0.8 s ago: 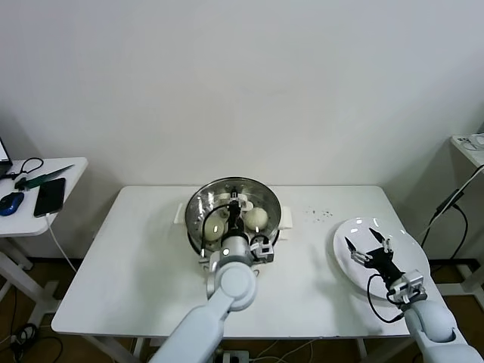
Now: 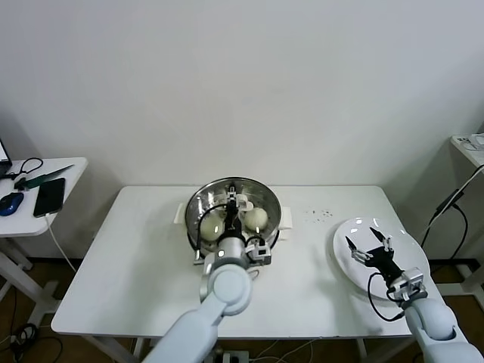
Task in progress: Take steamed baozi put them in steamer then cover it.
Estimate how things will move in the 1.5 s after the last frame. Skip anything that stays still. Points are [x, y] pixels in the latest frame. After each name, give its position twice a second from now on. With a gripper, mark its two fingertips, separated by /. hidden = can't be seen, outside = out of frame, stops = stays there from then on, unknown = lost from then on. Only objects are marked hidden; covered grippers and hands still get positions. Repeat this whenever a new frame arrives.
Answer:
robot's left gripper: [233, 196]/[234, 205] [221, 195]/[228, 217] [165, 200]/[184, 221] [113, 232]/[146, 242]

